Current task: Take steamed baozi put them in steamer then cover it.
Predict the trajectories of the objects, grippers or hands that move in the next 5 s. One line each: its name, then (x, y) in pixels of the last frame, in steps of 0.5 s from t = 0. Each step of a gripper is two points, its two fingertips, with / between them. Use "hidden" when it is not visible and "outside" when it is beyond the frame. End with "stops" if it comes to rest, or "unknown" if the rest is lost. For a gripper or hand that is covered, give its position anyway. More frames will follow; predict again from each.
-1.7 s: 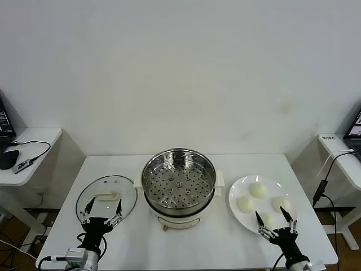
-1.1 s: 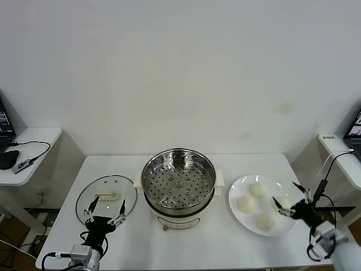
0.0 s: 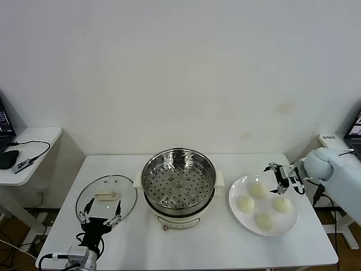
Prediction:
white baozi: (258, 190) (258, 190) (258, 189) (258, 186) (259, 177) (241, 147) (204, 146) (180, 156) (176, 163) stops
robot's left gripper: (95, 197)/(120, 199) (93, 196)/(118, 199) (93, 196)/(118, 198) (93, 195)/(119, 198) (94, 193)/(120, 196) (94, 191)/(120, 194) (89, 191)/(115, 193) stops
robot's right gripper: (264, 177)/(270, 196) (258, 181)/(264, 199) (256, 183)/(260, 196) (257, 183)/(261, 194) (257, 163)/(260, 175) (229, 133)/(234, 146) (187, 142)/(195, 154) (172, 155)/(182, 164) (171, 161)/(183, 167) (168, 157)/(186, 166) (180, 142)/(196, 157)

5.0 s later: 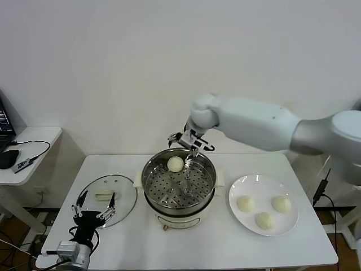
white baozi: (245, 204) (245, 204) (245, 204) (245, 204) (245, 204) (245, 202) (245, 190) (234, 165) (203, 153) (169, 165) (161, 178)
robot's right gripper: (180, 142)/(196, 157) (226, 145)/(236, 165) (246, 170)/(252, 191) (247, 189)/(253, 208) (244, 194)/(249, 213) (244, 197)/(247, 210) (246, 182)/(249, 195) (230, 148)/(233, 162) (188, 146)/(190, 160) (166, 164)/(167, 178) (161, 173)/(161, 187)

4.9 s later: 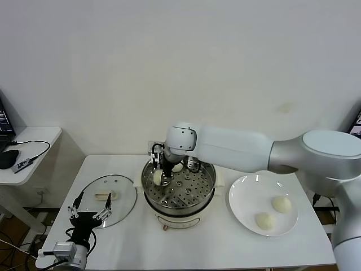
white baozi: (265, 221) (265, 221) (265, 221) (265, 221) (265, 221) (265, 221) (265, 221) (266, 220) (267, 211) (257, 187) (222, 161)
robot's left gripper: (84, 191)/(111, 192) (85, 191)/(111, 192) (89, 190)/(115, 191) (89, 195)/(114, 197) (86, 198)/(112, 200) (85, 199)/(111, 201) (85, 199)/(111, 201) (84, 199)/(111, 201) (85, 197)/(112, 199) stops
robot's right gripper: (161, 173)/(161, 187) (164, 166)/(164, 187) (191, 155)/(195, 176) (242, 167)/(247, 189) (264, 196)/(271, 218) (267, 207)/(275, 229) (266, 212)/(272, 231) (266, 214)/(270, 229) (268, 205)/(271, 218) (260, 171)/(263, 184) (217, 143)/(222, 157)

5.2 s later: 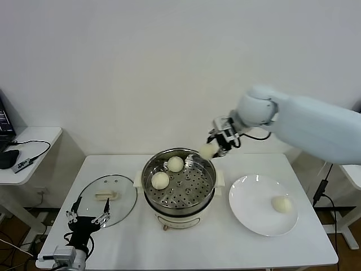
white baozi: (208, 151) (197, 166) (186, 181) (177, 194) stops
robot's right gripper: (201, 148)/(206, 161) (178, 171)/(188, 181) (172, 185)/(184, 192) (170, 190)/(187, 197) (172, 173)/(192, 185) (213, 150)/(227, 168) (260, 162)/(268, 182) (283, 185)/(289, 205) (284, 193)/(289, 213) (281, 197)/(285, 212) (282, 195)/(285, 207)

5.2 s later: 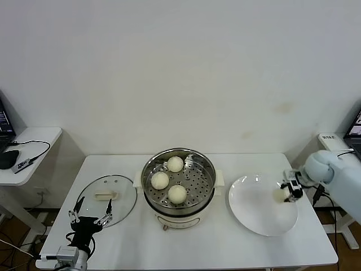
white baozi: (281, 195) (247, 178) (213, 162) (195, 162) (188, 172) (192, 174) stops
robot's left gripper: (85, 195)/(112, 198) (86, 194)/(112, 196) (85, 194)/(111, 197) (83, 195)/(110, 197) (83, 195)/(109, 197) (84, 195)/(110, 197) (85, 195)/(111, 196) (85, 194)/(111, 196) (85, 194)/(110, 198) (89, 186)/(106, 199) (96, 186)/(101, 201)
robot's right gripper: (279, 186)/(282, 198) (251, 151)/(254, 164) (212, 147)/(213, 161) (192, 161)/(192, 174) (192, 168)/(192, 180) (197, 167)/(197, 183) (195, 156)/(193, 176) (195, 143)/(185, 163) (230, 136)/(210, 147) (290, 173)/(266, 176) (315, 198)/(289, 197)

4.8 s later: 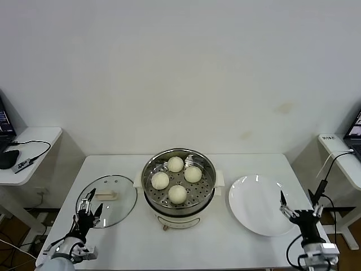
glass lid with cream handle: (107, 201) (107, 201) (107, 201) (107, 198) (107, 196) (106, 196) (102, 194) (90, 187) (102, 179) (132, 175) (157, 174)
robot's left gripper: (97, 187)/(104, 202) (97, 182)/(100, 197) (103, 177)/(105, 192) (103, 174)/(105, 187) (105, 178)/(106, 183) (106, 180)/(106, 181) (101, 175)/(101, 177) (85, 168)/(86, 169) (94, 154)/(95, 156) (131, 152)/(132, 153) (156, 149)/(157, 151)
robot's right gripper: (309, 190)/(283, 190) (321, 205)/(294, 203) (326, 211)/(298, 209) (324, 213)/(297, 210) (320, 214)/(293, 212) (319, 215)/(292, 213) (316, 214)/(289, 212) (315, 212)/(288, 212) (312, 212)/(285, 212) (301, 210)/(275, 212) (295, 210)/(270, 213)

